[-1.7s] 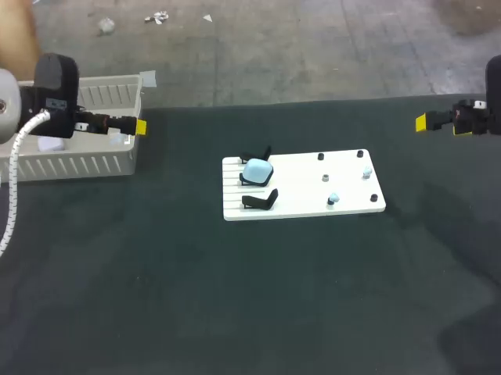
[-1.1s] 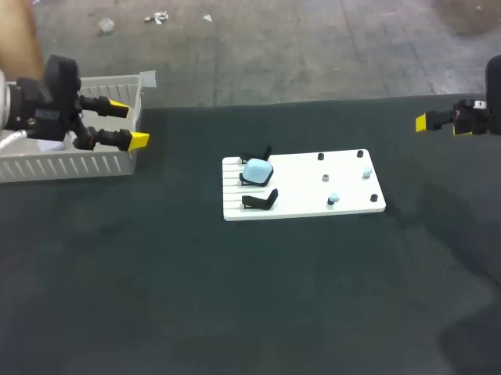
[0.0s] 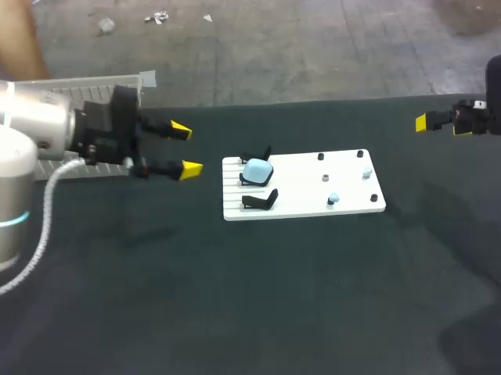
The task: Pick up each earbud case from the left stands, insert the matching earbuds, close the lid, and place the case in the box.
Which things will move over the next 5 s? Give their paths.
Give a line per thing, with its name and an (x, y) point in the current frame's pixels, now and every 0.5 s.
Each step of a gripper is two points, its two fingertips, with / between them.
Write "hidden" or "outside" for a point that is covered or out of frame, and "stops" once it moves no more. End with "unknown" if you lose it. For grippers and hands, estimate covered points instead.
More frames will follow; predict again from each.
robot's left gripper: (190, 136)/(199, 168) (213, 149)/(222, 182) (215, 148)/(223, 182) (227, 150)/(235, 182) (238, 155)/(244, 185) (247, 160)/(251, 185) (253, 164)/(257, 185) (257, 167)/(260, 185) (259, 169)/(261, 183) (259, 170)/(261, 181) (260, 172)/(261, 179)

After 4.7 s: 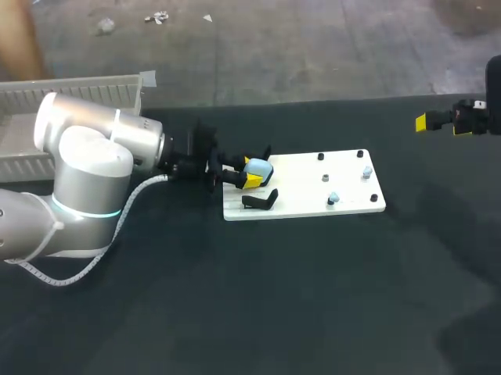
light blue earbud case: (258, 171) (256, 161) (256, 149) (272, 140) (291, 137) (292, 139) (292, 138) (282, 137) (274, 130) (271, 126) (271, 126)
robot's left gripper: (259, 171)/(261, 180) (260, 169)/(261, 176) (257, 150)/(258, 159) (277, 139)/(279, 147) (293, 137)/(294, 146) (295, 140)/(296, 149) (296, 144)/(297, 154) (284, 141)/(285, 149) (280, 132)/(281, 141) (276, 129)/(277, 138) (277, 129)/(278, 138)
robot's right gripper: (419, 127)/(455, 130) (419, 127)/(455, 130) (418, 128)/(454, 131) (357, 146)/(393, 143) (323, 155)/(358, 150) (306, 152)/(341, 147) (308, 144)/(342, 139) (337, 148)/(374, 139) (366, 169)/(408, 158) (365, 178)/(409, 163) (356, 177)/(398, 162)

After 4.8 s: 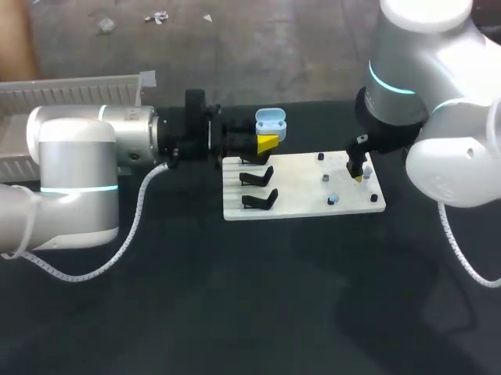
light blue earbud: (367, 172) (367, 172) (367, 172) (367, 172) (367, 172) (367, 172) (364, 157) (356, 128) (350, 111) (343, 114) (333, 119)
robot's right gripper: (362, 178)/(405, 163) (359, 177)/(389, 166) (362, 178)/(383, 170) (361, 176)/(380, 170) (364, 176)/(377, 171) (366, 176)/(374, 173) (364, 164)/(371, 161) (350, 122)/(358, 118) (347, 113)/(355, 109) (336, 115)/(346, 113) (333, 125)/(343, 126)

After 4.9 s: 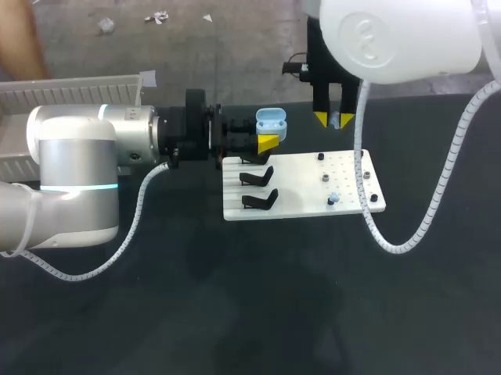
light blue earbud: (335, 120) (324, 114) (304, 108) (285, 111) (277, 114) (275, 117) (276, 119) (276, 121) (277, 123) stops
robot's right gripper: (331, 123)/(342, 124) (332, 124)/(341, 127) (300, 106)/(309, 110) (284, 113)/(293, 117) (275, 114)/(284, 118) (274, 117)/(282, 120) (276, 118)/(284, 121) (275, 122)/(284, 125) (267, 121)/(289, 129) (258, 121)/(312, 133) (285, 143)/(344, 147)

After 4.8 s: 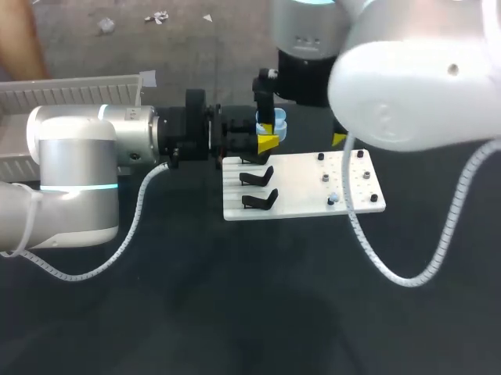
robot's right gripper: (277, 134)/(335, 141) (284, 142)/(343, 146) (286, 146)/(341, 158) (307, 178)/(357, 198) (313, 194)/(358, 215) (319, 197)/(354, 213) (325, 201)/(348, 211) (326, 199)/(348, 209) (327, 198)/(344, 205) stops

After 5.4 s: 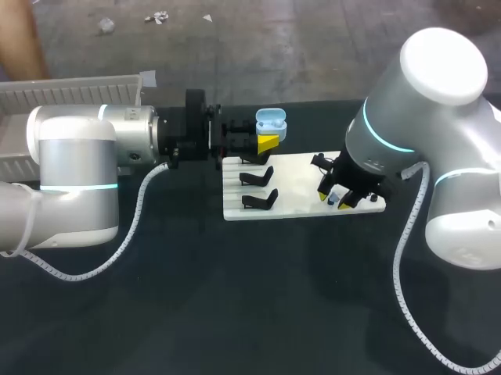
light blue earbud: (333, 198) (333, 198) (333, 198) (331, 190) (321, 165) (309, 140) (287, 123) (271, 118) (266, 116) stops
robot's right gripper: (326, 199)/(340, 206) (329, 201)/(337, 205) (329, 202)/(337, 205) (327, 196)/(335, 199) (316, 171)/(325, 174) (304, 143)/(314, 145) (282, 124)/(292, 124) (263, 123)/(272, 122) stops

